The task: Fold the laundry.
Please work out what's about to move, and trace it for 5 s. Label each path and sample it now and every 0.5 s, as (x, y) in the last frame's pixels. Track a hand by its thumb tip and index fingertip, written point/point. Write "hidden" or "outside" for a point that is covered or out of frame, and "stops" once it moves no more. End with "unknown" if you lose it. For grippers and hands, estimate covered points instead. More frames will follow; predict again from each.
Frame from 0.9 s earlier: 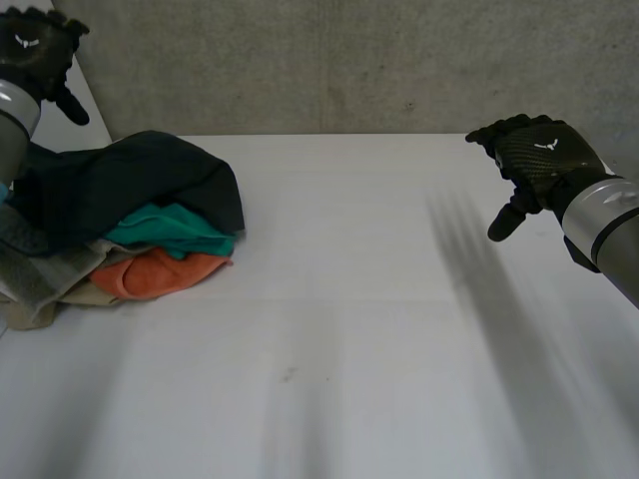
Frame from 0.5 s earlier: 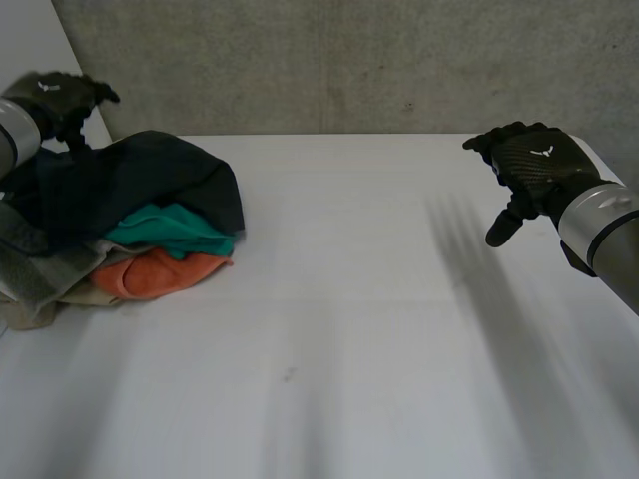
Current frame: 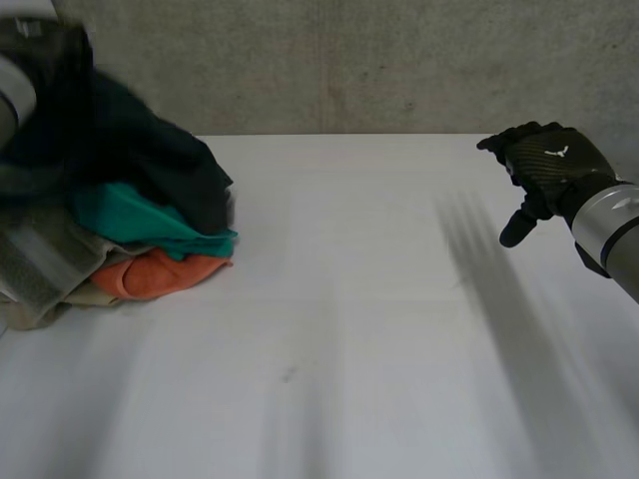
dark navy shorts: (112, 150) (404, 235) (412, 243) (419, 251) (424, 251) (408, 266) (404, 271) (384, 222) (382, 235) (384, 264) (382, 287)
left gloved robot hand: (80, 102)/(88, 74) (415, 143)/(427, 117) (378, 160)/(390, 138) (341, 178)/(352, 160) (317, 207)/(327, 190) (302, 250)/(325, 162) (253, 305)/(280, 254) (235, 193)/(250, 168) (239, 130)/(251, 110) (251, 178)/(265, 154) (267, 362)/(290, 321)
right gloved robot hand: (504, 242)/(478, 146) (548, 218)/(533, 121) (550, 209)/(536, 140) (551, 200)/(538, 160) (531, 160)/(519, 142) (512, 186)/(502, 108) (437, 359)/(424, 305) (469, 235)/(456, 205) (499, 145)/(490, 123) (516, 169)/(502, 143) (522, 323)/(493, 278)

